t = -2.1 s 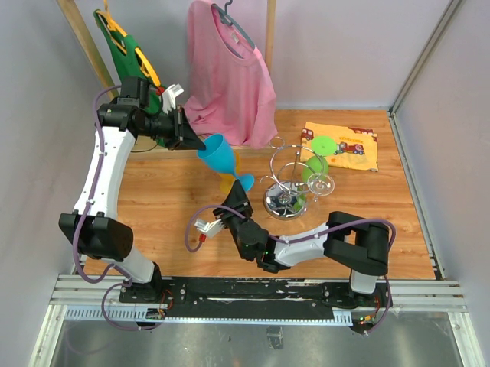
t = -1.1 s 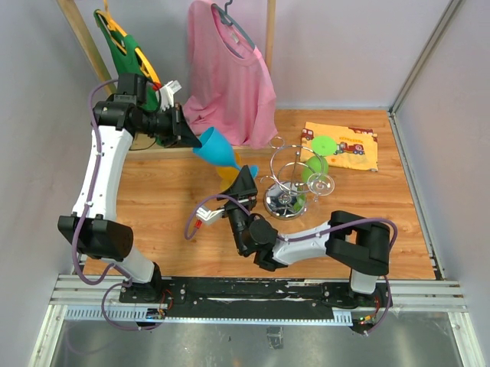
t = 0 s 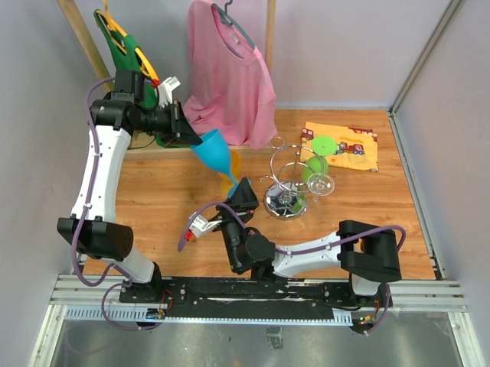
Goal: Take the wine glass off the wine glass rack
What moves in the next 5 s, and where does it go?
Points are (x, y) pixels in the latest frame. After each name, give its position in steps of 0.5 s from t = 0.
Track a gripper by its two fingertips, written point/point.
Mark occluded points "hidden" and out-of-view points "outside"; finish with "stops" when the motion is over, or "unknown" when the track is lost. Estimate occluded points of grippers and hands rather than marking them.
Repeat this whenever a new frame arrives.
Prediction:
blue plastic wine glass: (218, 158) (220, 158) (219, 159) (210, 167) (194, 179) (188, 181) (191, 176) (194, 172) stops
robot's left gripper: (202, 142)/(202, 141) (204, 143)/(204, 143) (203, 143)/(204, 143) (196, 151)/(197, 151) (177, 160)/(178, 160) (174, 157)/(175, 157) (181, 154)/(182, 154) (180, 154)/(185, 155) (171, 149)/(190, 153) (165, 127)/(187, 131) (169, 132)/(190, 135)
robot's right gripper: (230, 192)/(241, 177) (228, 200)/(244, 182) (226, 211)/(241, 189) (244, 187)/(272, 166) (289, 139)/(329, 128) (362, 101)/(405, 106) (347, 127)/(382, 133) (348, 139)/(380, 147) (346, 144)/(374, 157) (335, 151)/(347, 167) (331, 146)/(336, 156)

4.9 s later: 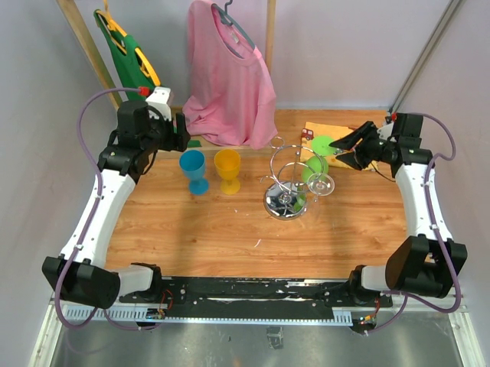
green plastic wine glass: (318, 162) (320, 163) (322, 164) (328, 165) (332, 161) (345, 135) (360, 91) (349, 66) (304, 51) (277, 50) (256, 56)
robot's left gripper: (169, 131)/(190, 135) (170, 133)/(190, 136) (172, 135)/(192, 139) (173, 135)/(193, 139) (174, 136)/(194, 140) (176, 129)/(196, 133) (180, 124)/(200, 127) (200, 99)/(220, 106) (215, 74)/(229, 84) (217, 54)/(225, 73) (221, 65)/(220, 72)
robot's right gripper: (331, 145)/(337, 156) (331, 150)/(331, 152) (330, 149)/(330, 150) (336, 148)/(336, 149) (344, 148)/(344, 149) (361, 124)/(361, 124) (383, 82)/(383, 83) (375, 64)/(374, 64) (335, 51)/(334, 52) (311, 53)/(310, 54) (293, 57)/(292, 58)

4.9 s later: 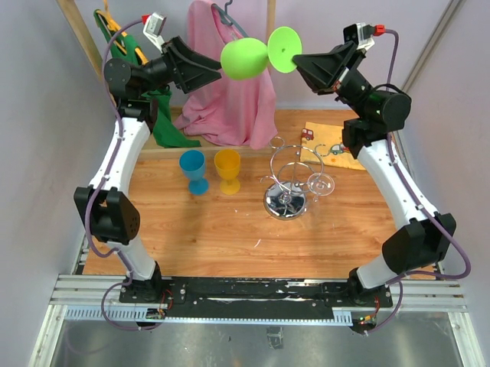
green plastic wine glass: (257, 56) (246, 60) (239, 58) (234, 58) (225, 62) (218, 58) (213, 48) (202, 80) (210, 137) (201, 164) (189, 188)
robot's left gripper: (221, 64)/(220, 73) (217, 66)/(214, 78) (214, 68)/(211, 79) (209, 66)/(207, 77) (206, 74)/(206, 77) (203, 75)/(203, 76) (203, 64)/(204, 65) (198, 95)/(198, 95) (202, 147)/(202, 147) (194, 170)/(195, 171) (185, 197)/(185, 197)
robot's right gripper: (293, 57)/(292, 57) (282, 62)/(281, 62) (281, 59)/(280, 59) (281, 56)/(280, 56) (274, 54)/(273, 54) (271, 59)/(261, 61) (302, 69)/(283, 70) (339, 78)/(353, 82) (360, 115)/(390, 122) (363, 121)/(393, 128) (361, 124)/(392, 132)

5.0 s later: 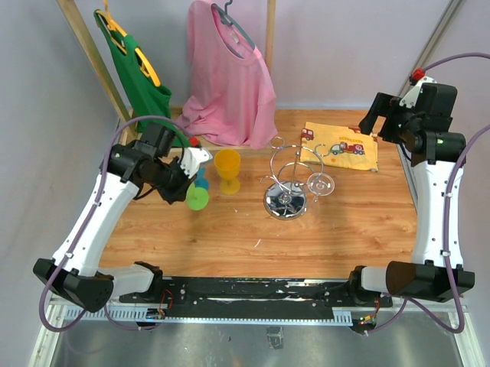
robot's left gripper: (185, 198)/(185, 198) (187, 204)/(188, 204) (188, 200)/(192, 204) (193, 177)/(200, 185) (212, 140)/(226, 152) (235, 128)/(252, 136) (240, 140)/(254, 147) (241, 142)/(255, 150) stops
robot's right gripper: (361, 124)/(392, 132) (360, 128)/(391, 136) (362, 132)/(392, 140) (361, 134)/(391, 143) (352, 143)/(369, 160) (334, 172)/(342, 187) (331, 181)/(335, 192) (332, 179)/(335, 186) (331, 176)/(333, 182) (324, 178)/(325, 182) (324, 179)/(325, 180)

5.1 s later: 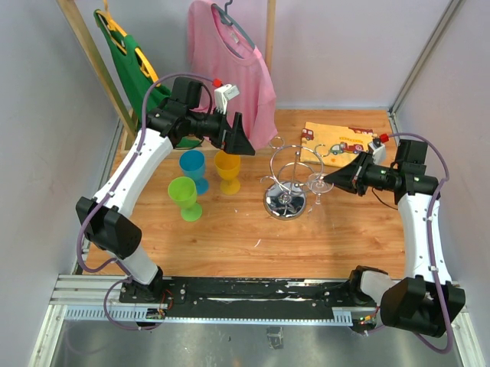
clear wine glass: (317, 203) (316, 203) (316, 204) (320, 209) (322, 214) (323, 218) (331, 217) (365, 186) (382, 149) (381, 119) (383, 100)
robot's left gripper: (241, 143)/(255, 151) (241, 145)/(255, 153) (242, 146)/(255, 154) (247, 150)/(259, 158) (246, 151)/(259, 158) (247, 150)/(259, 158) (247, 149)/(260, 157) (247, 148)/(259, 157) (242, 145)/(258, 154) (234, 134)/(253, 143) (232, 103)/(253, 115)
robot's right gripper: (324, 179)/(325, 180) (324, 177)/(324, 177) (324, 178)/(325, 178) (328, 183)/(328, 184) (329, 188)/(329, 188) (331, 192)/(331, 192) (333, 191)/(333, 192) (361, 169)/(361, 169) (378, 117)/(379, 117) (354, 101)/(356, 101) (339, 112)/(340, 111)

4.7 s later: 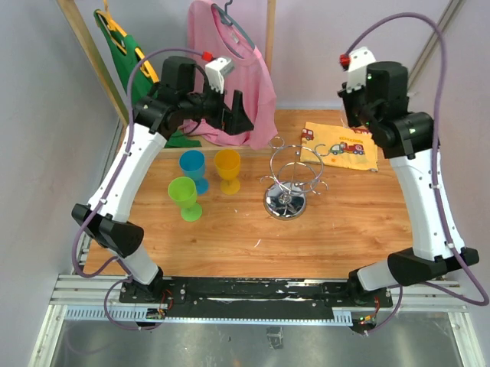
clear wine glass: (381, 104) (384, 98) (353, 101) (324, 105) (305, 108) (293, 110) (284, 117) (275, 124) (272, 133) stops
robot's left gripper: (233, 115)/(254, 126) (230, 103)/(252, 113) (226, 84)/(250, 96) (230, 75)/(251, 88) (252, 82)/(264, 93) (267, 84)/(275, 95) (281, 92)/(288, 104) (282, 92)/(289, 107) (280, 100)/(288, 114) (282, 107)/(286, 115) (282, 109)/(285, 117)
robot's right gripper: (350, 107)/(352, 107) (341, 117)/(342, 116) (319, 127)/(320, 126) (290, 141)/(290, 140) (274, 144)/(275, 143) (263, 148)/(264, 147) (253, 156)/(253, 155) (252, 161)/(252, 160) (252, 171)/(252, 171) (255, 174)/(255, 172) (256, 180)/(261, 159)

